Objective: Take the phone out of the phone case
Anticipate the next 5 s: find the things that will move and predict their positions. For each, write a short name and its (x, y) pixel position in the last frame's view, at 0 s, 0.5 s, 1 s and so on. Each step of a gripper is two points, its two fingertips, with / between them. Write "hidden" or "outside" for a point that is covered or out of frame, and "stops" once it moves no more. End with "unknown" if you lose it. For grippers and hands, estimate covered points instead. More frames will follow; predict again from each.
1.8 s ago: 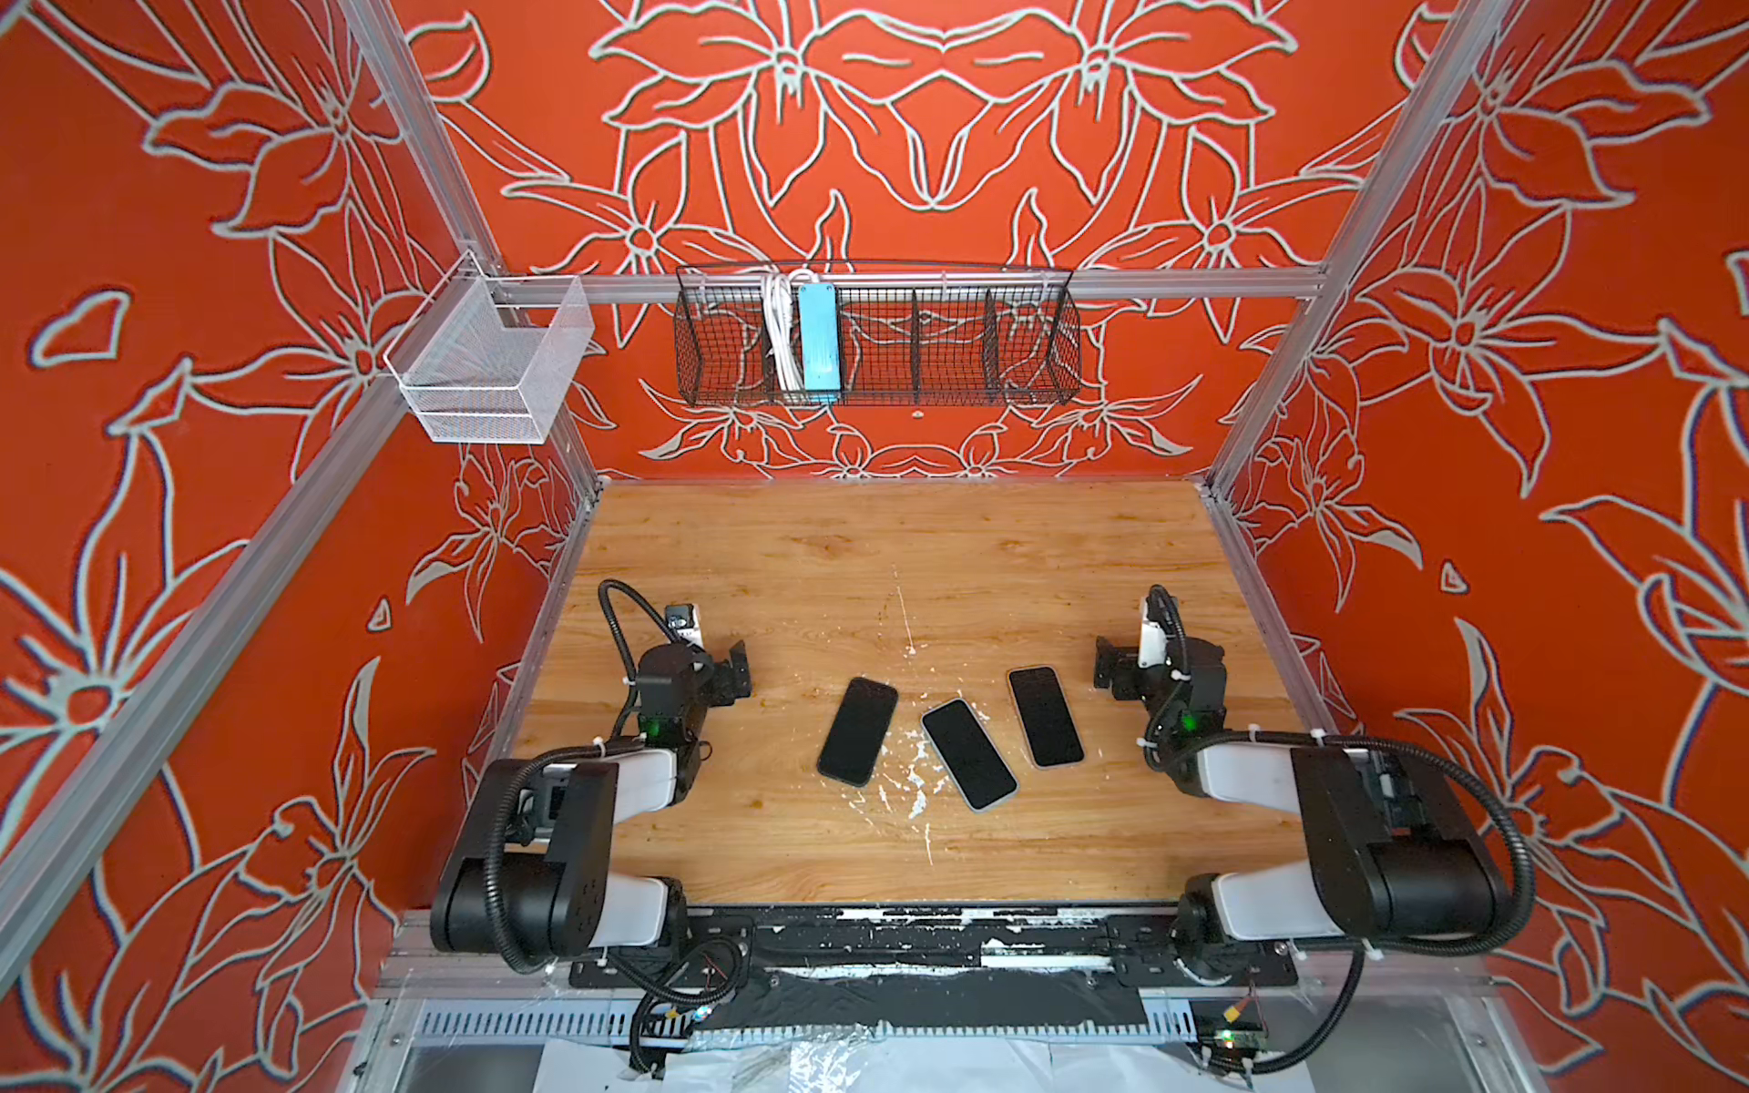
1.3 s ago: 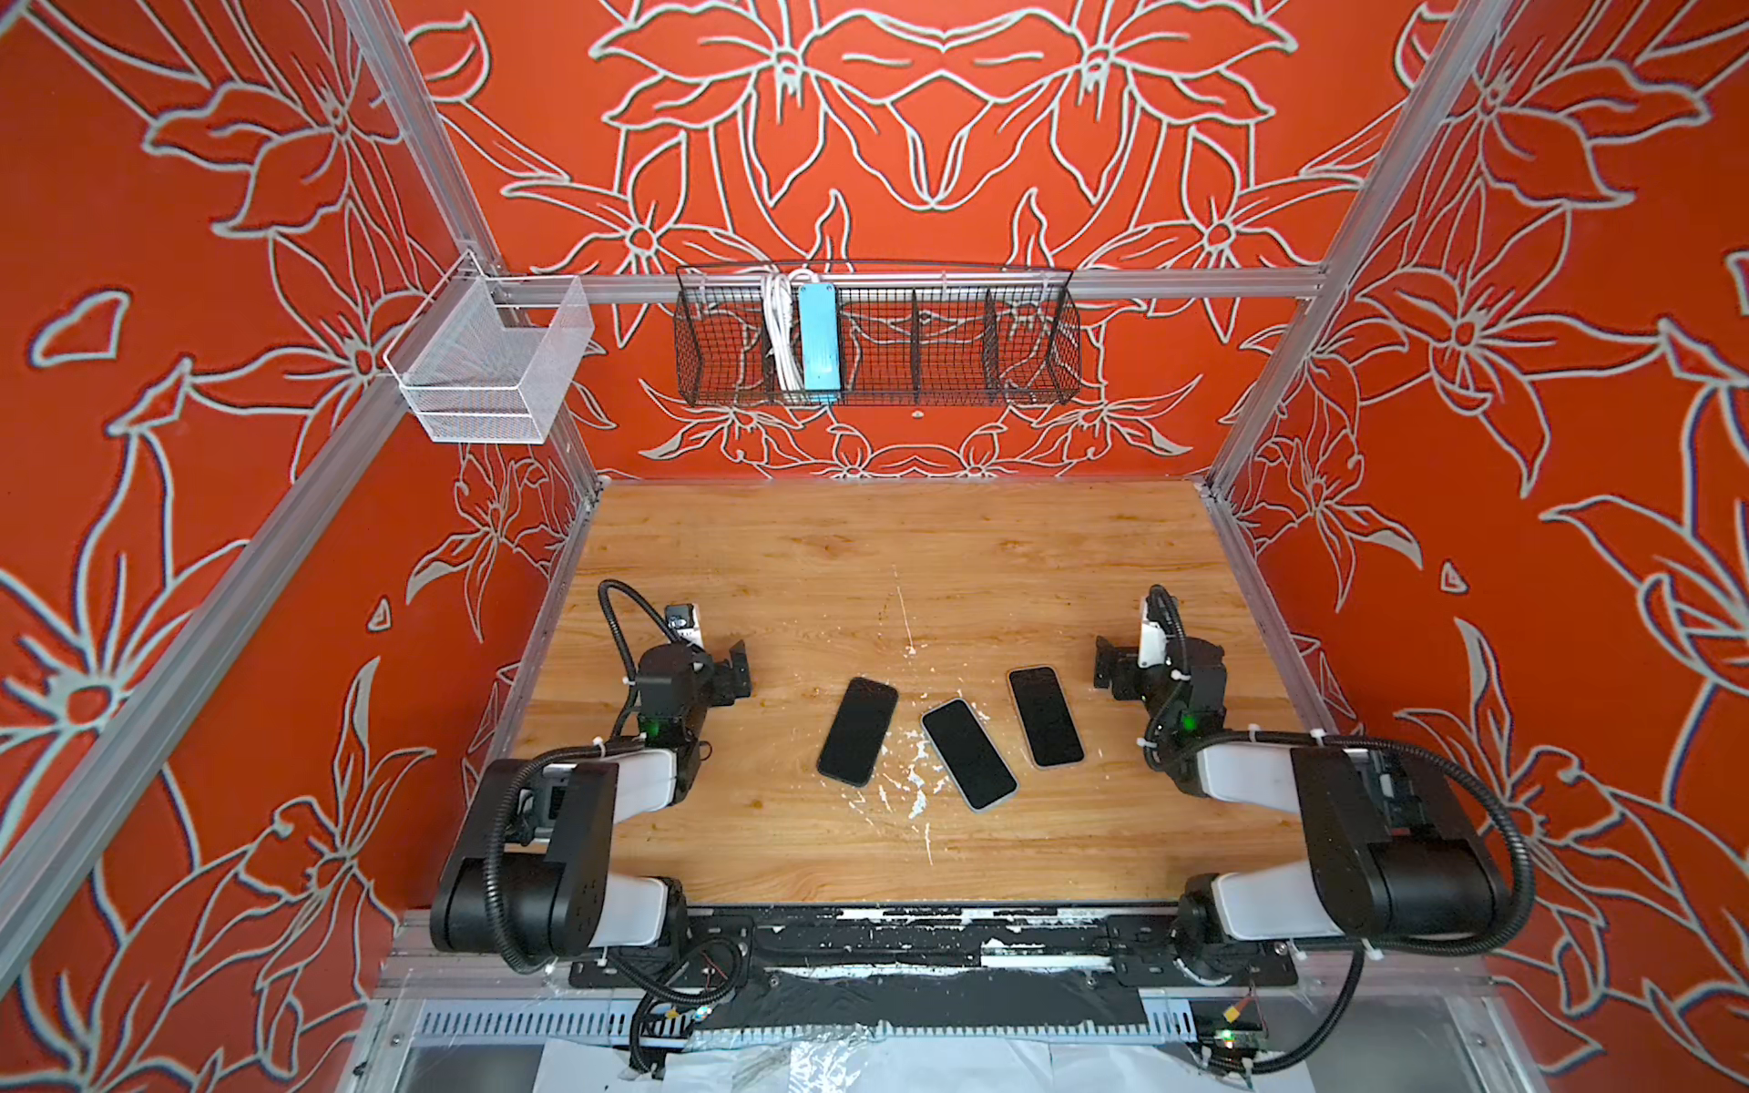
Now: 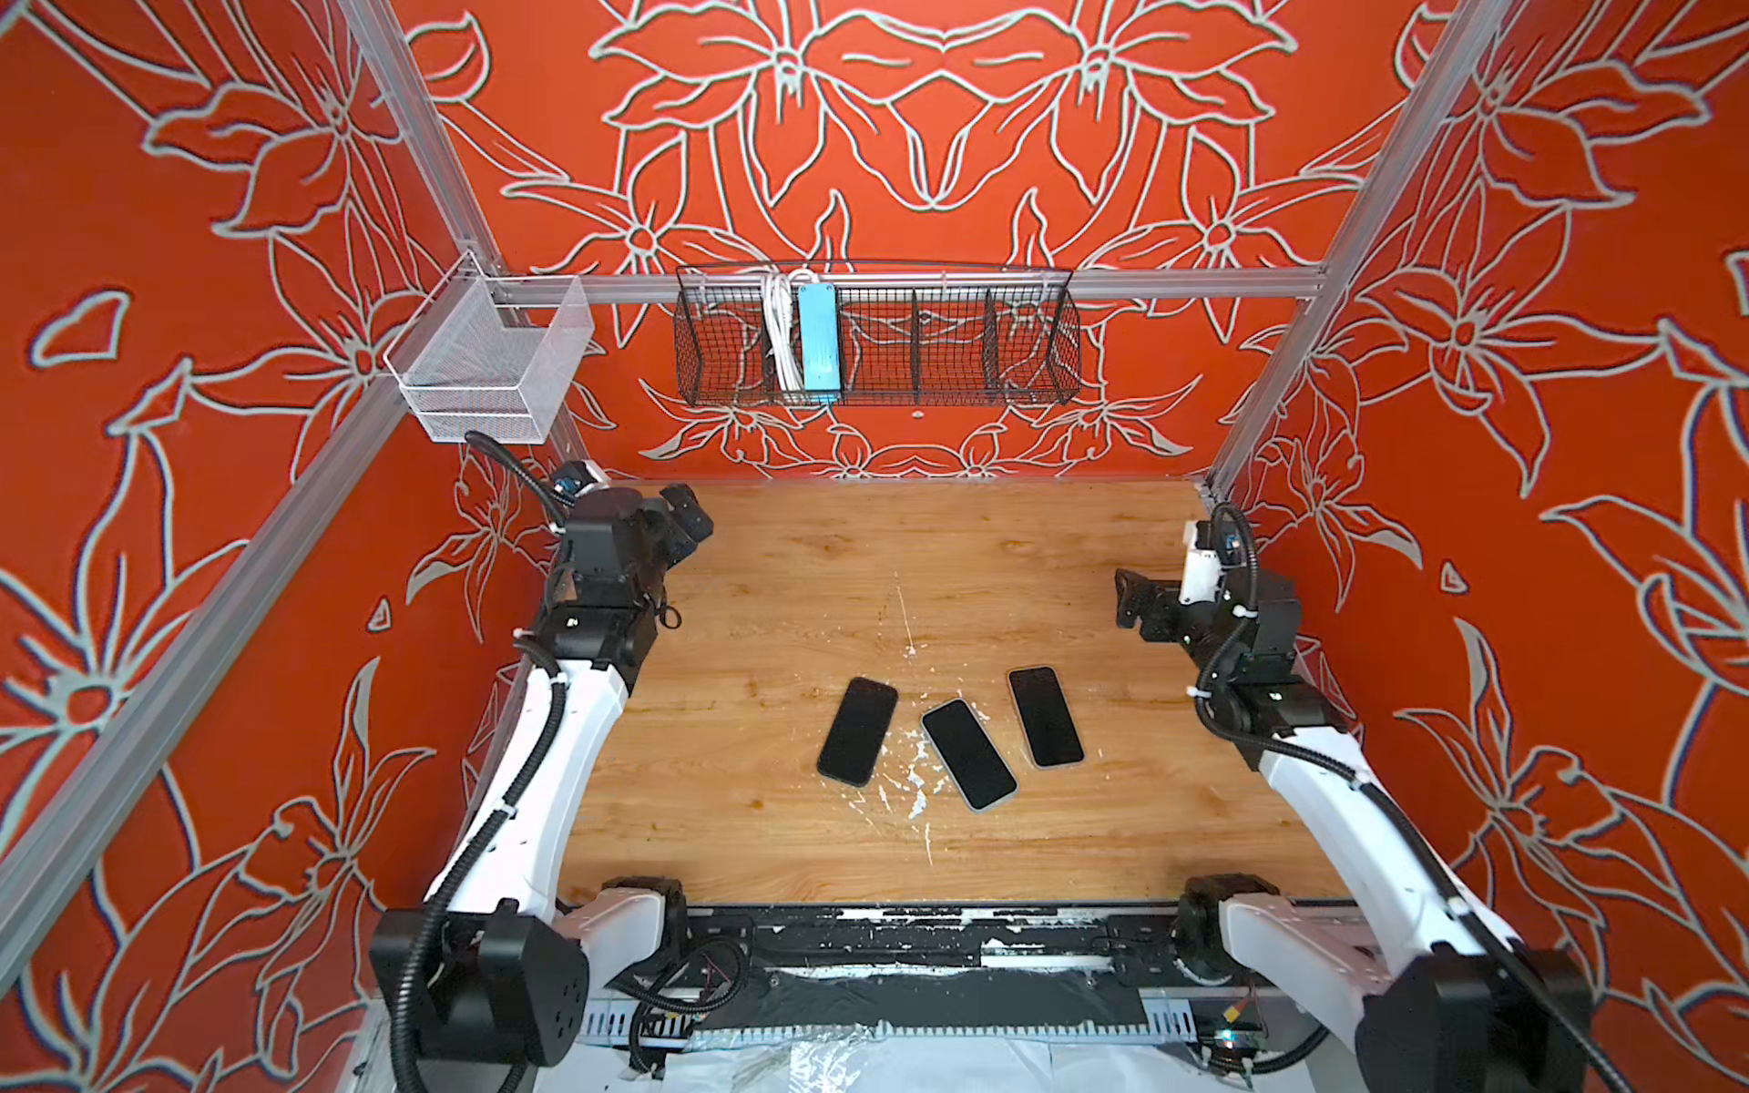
black phone in pale pink case: (1044, 716) (1044, 716) (1044, 716) (1044, 716) (1044, 716) (1044, 716) (1042, 715) (1033, 708) (1020, 688) stops
left gripper: (686, 489)/(708, 525) (834, 495)/(850, 522) (885, 544)/(896, 566) (891, 552)/(902, 574) (888, 563)/(901, 586) (885, 573)/(900, 597) (885, 587)/(904, 613) (906, 614)/(933, 644) (948, 631)/(972, 661) (973, 631)/(984, 661) (973, 634)/(981, 661)
right gripper: (1120, 574)/(1118, 615) (1055, 648)/(1055, 686) (1030, 694)/(1039, 738) (1017, 702)/(1030, 746) (1018, 703)/(1031, 746) (1019, 704)/(1032, 746) (1019, 706)/(1032, 746) (1014, 705)/(1028, 742) (1004, 694)/(1015, 723) stops

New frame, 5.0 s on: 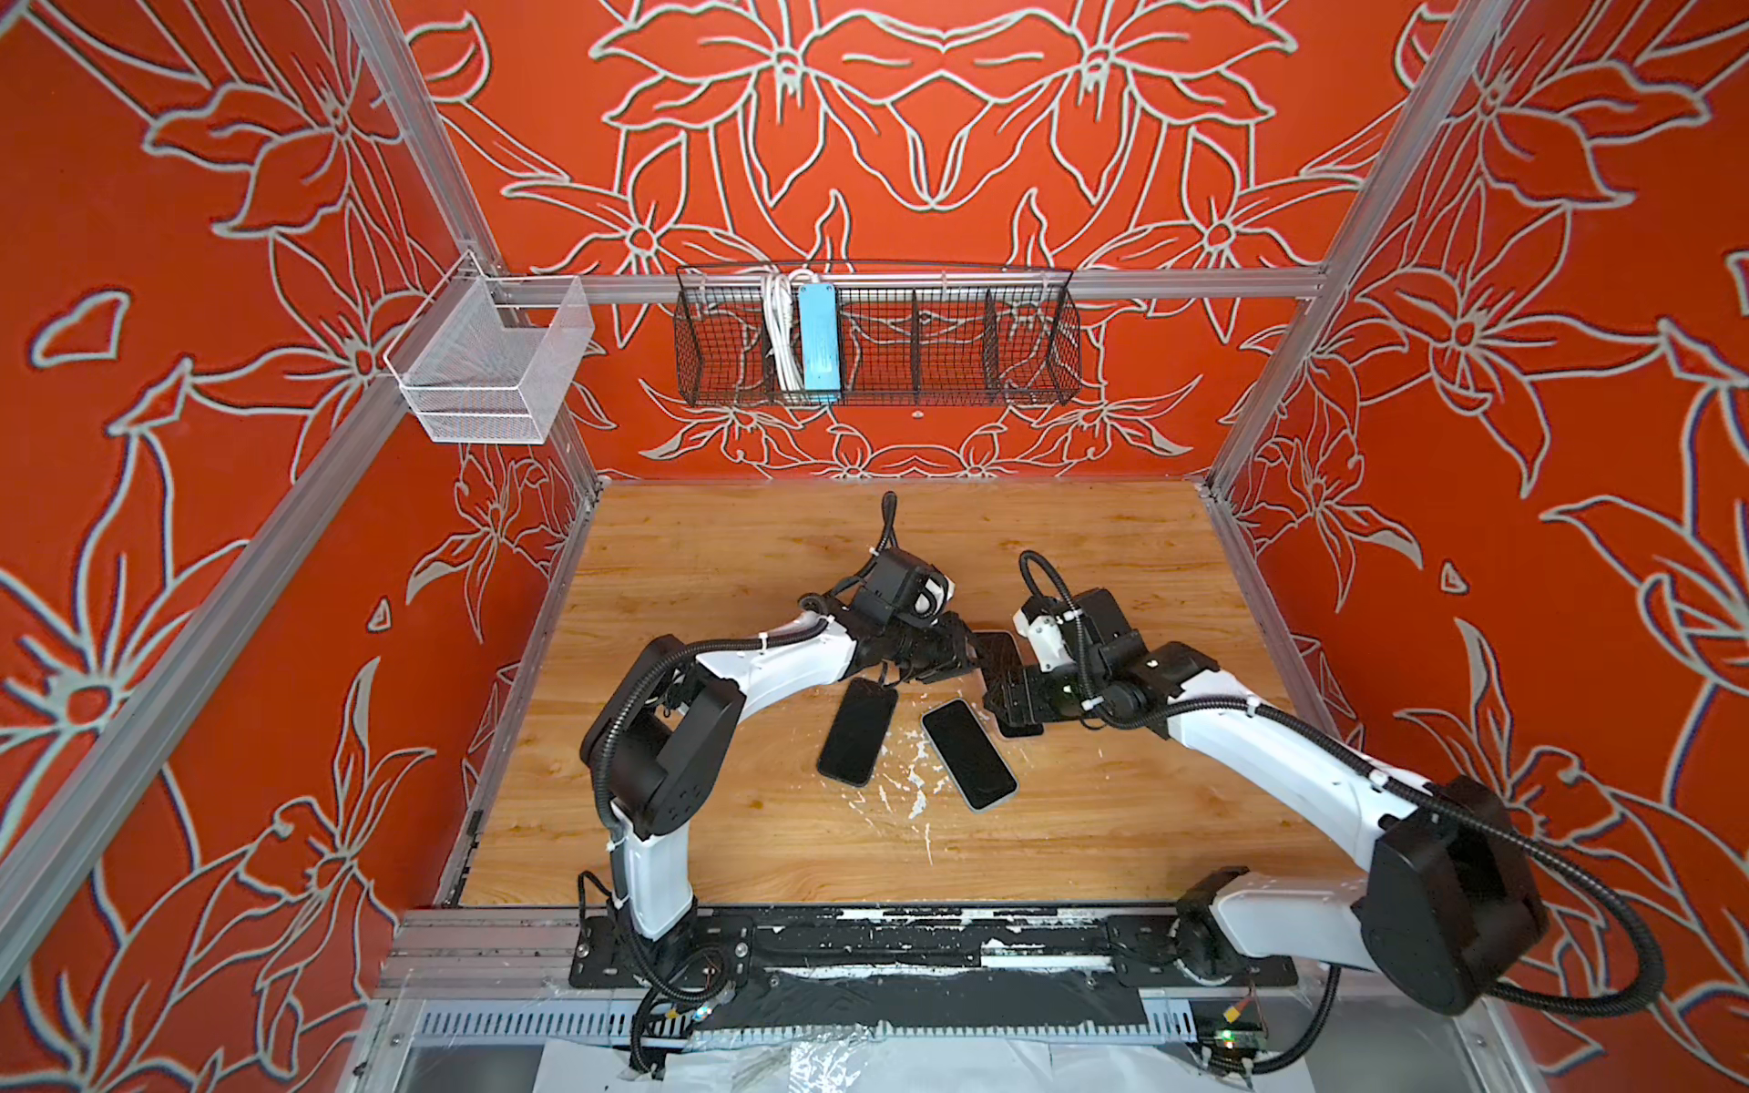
black phone in pale pink case: (1008, 683) (1011, 683) (1003, 673) (959, 623) (891, 533) stops
left gripper: (973, 634)/(981, 661) (978, 638)/(983, 661) (971, 634)/(975, 654) (928, 597)/(928, 612) (858, 525)/(855, 538) stops
right gripper: (997, 691)/(1006, 719) (999, 691)/(1007, 719) (1000, 679)/(1007, 706) (993, 644)/(1000, 666) (976, 601)/(987, 618) (937, 587)/(948, 604) (909, 581)/(918, 595) (896, 577)/(902, 589) stops

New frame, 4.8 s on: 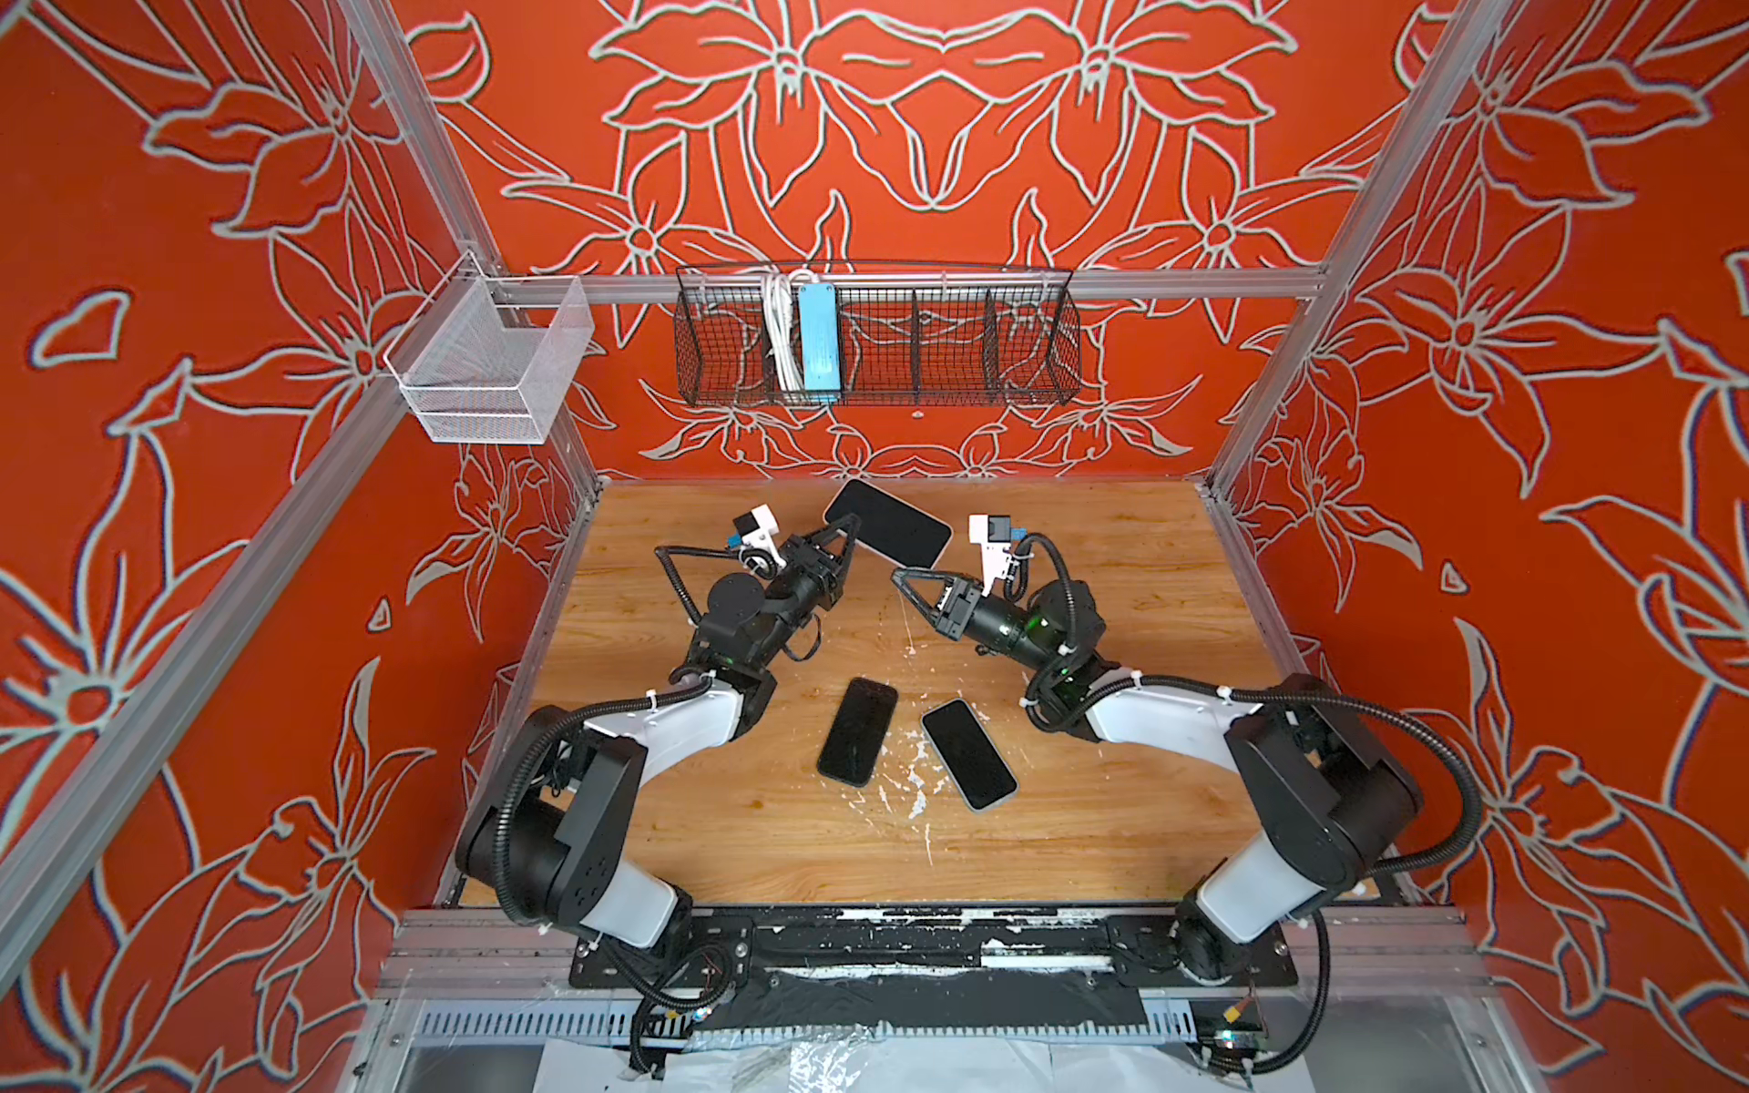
right gripper: (894, 571)/(899, 585) (894, 571)/(896, 585) (901, 577)/(905, 591) (911, 584)/(915, 598) (923, 592)/(923, 608) (918, 587)/(918, 601) (913, 577)/(918, 590) stops

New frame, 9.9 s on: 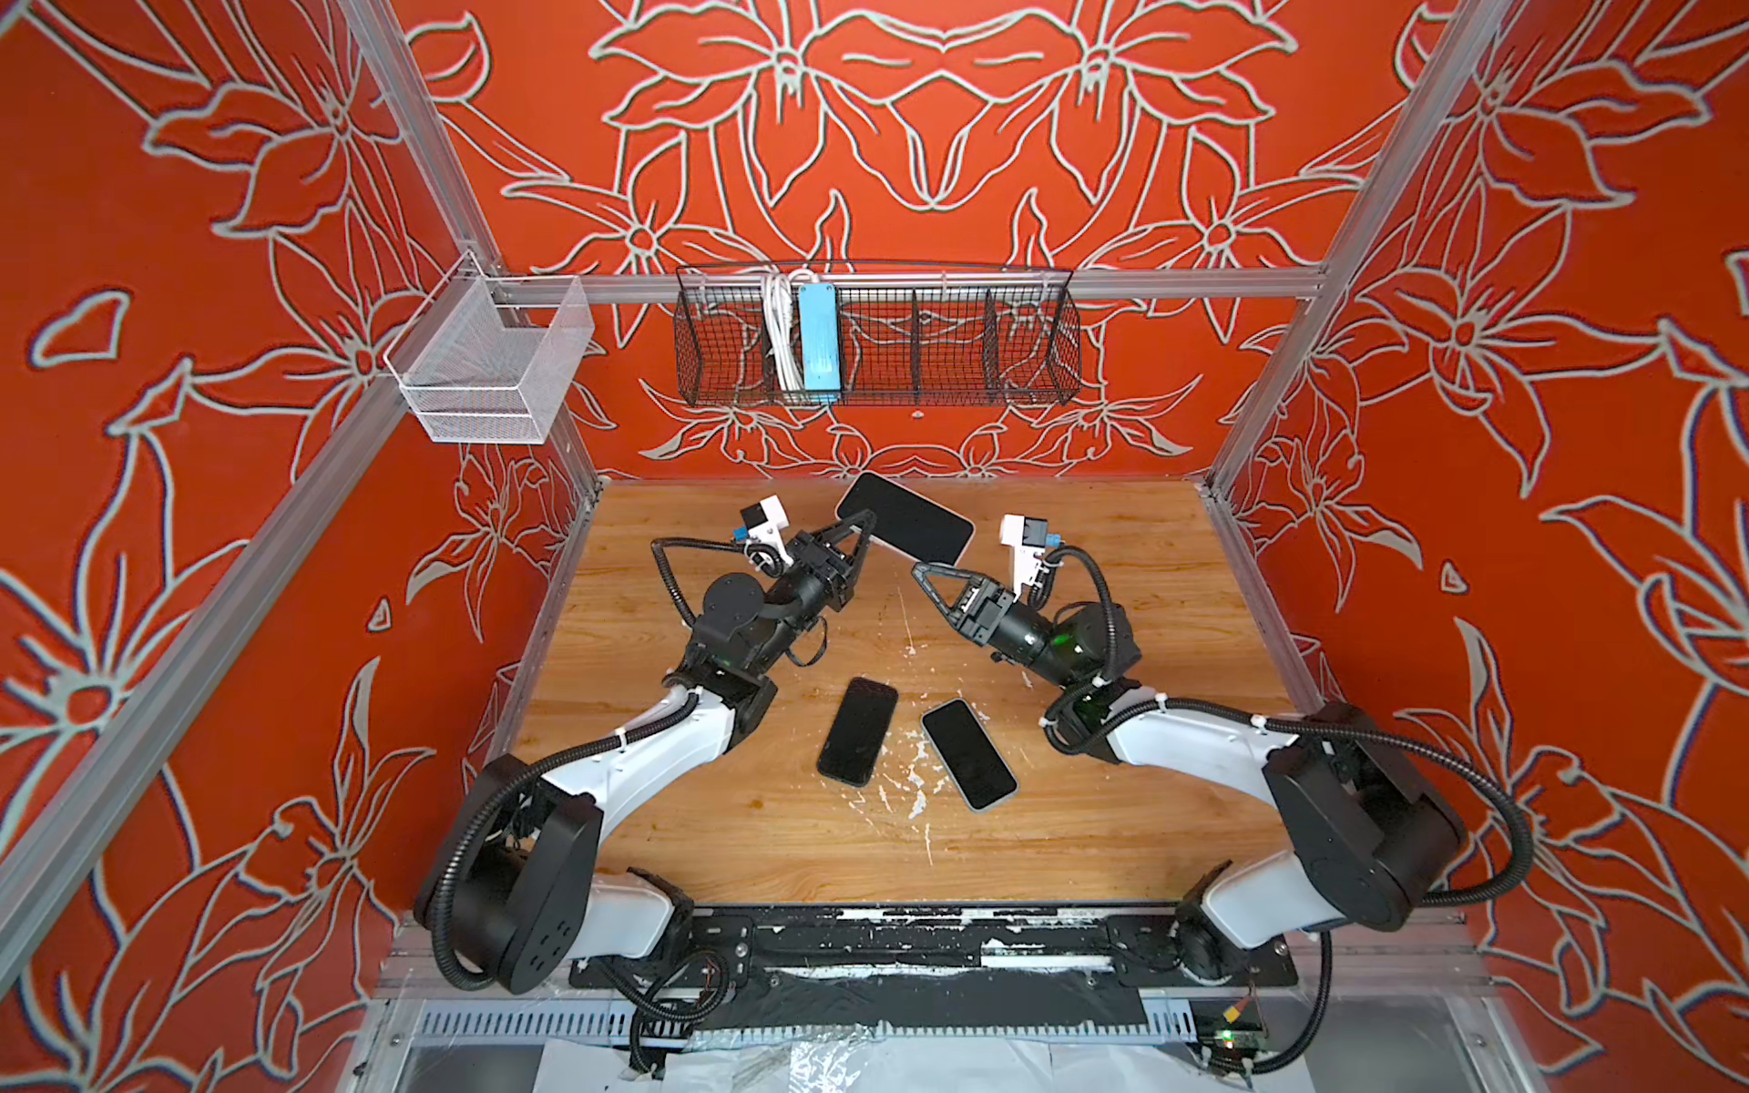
right gripper: (918, 566)/(915, 577) (916, 568)/(913, 579) (904, 570)/(905, 580) (902, 575)/(905, 586) (911, 576)/(912, 587) (923, 575)/(922, 586) (935, 574)/(932, 585) stops

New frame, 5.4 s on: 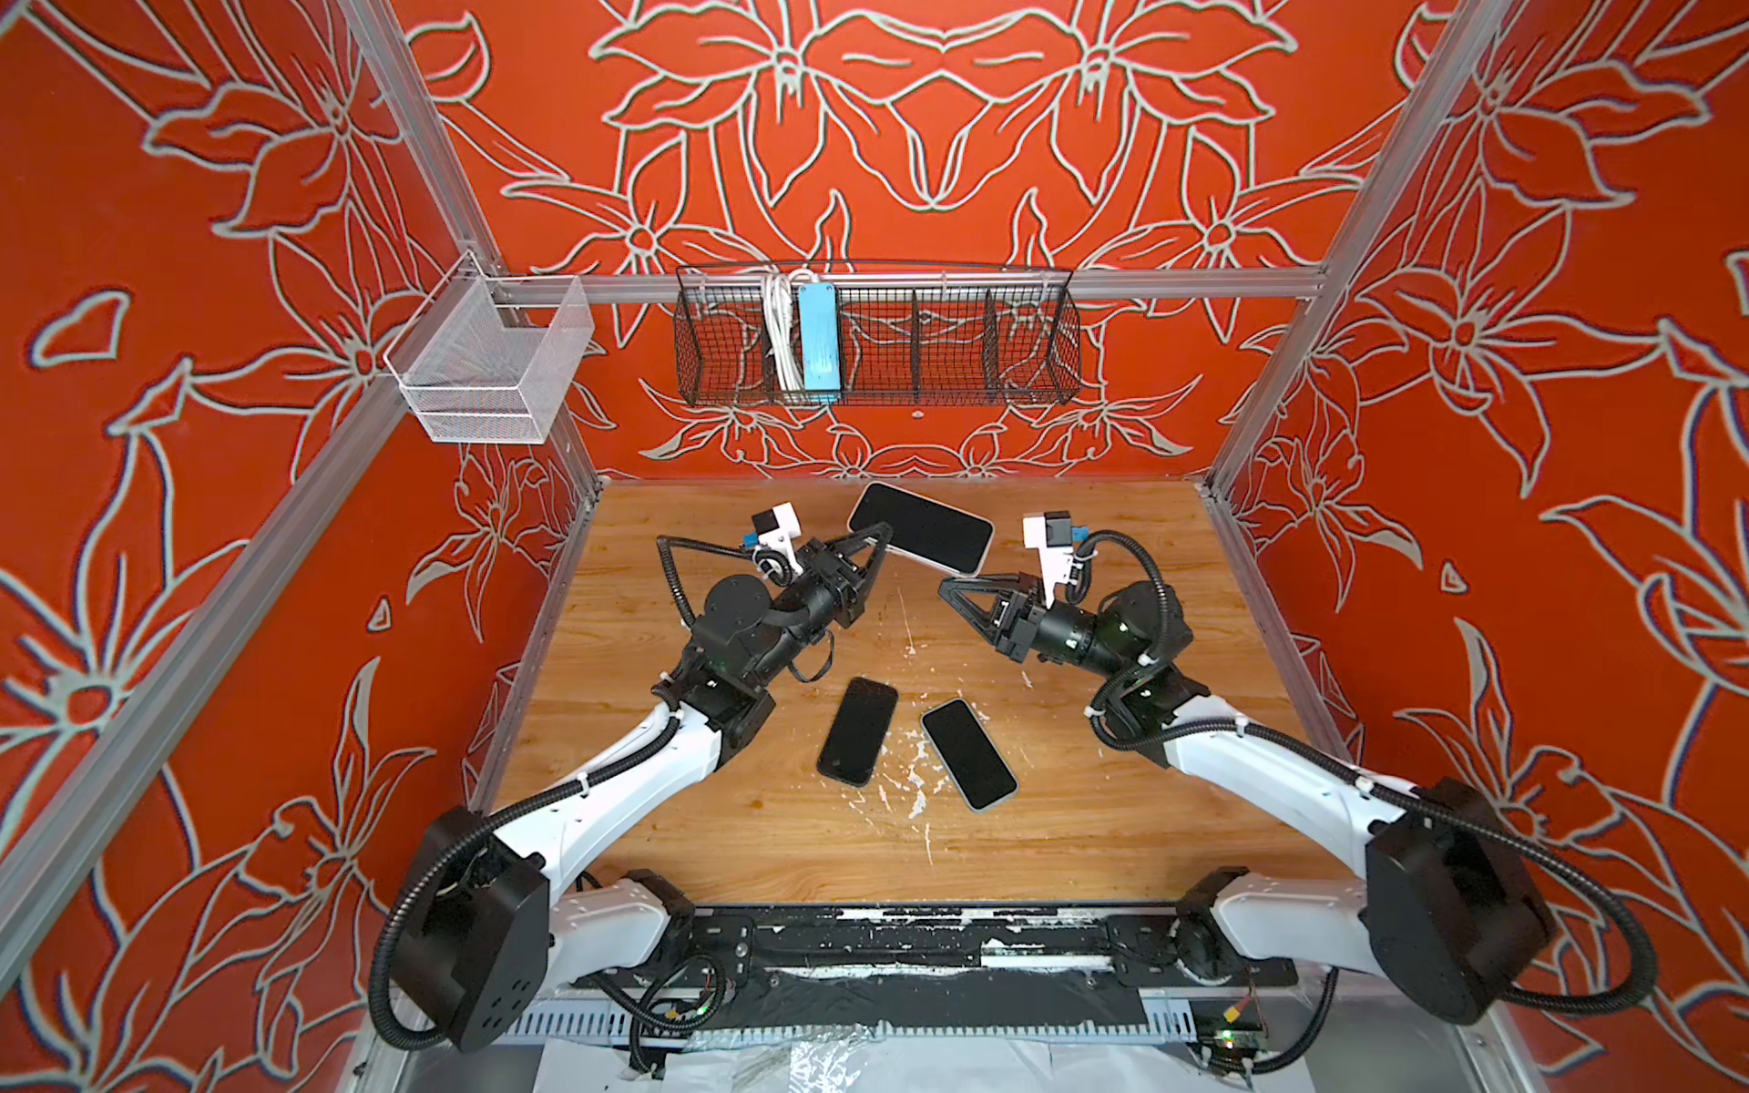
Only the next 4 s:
black phone in pale pink case: (921, 527) (919, 526) (918, 525) (917, 523) (919, 524) (934, 536) (917, 515) (891, 529) (873, 550)
left gripper: (888, 525)/(883, 544) (887, 523)/(883, 542) (885, 522)/(883, 541) (885, 522)/(881, 541) (888, 523)/(882, 543) (899, 531)/(892, 550) (884, 504)/(875, 521) (860, 517)/(852, 533) (840, 545)/(834, 560)

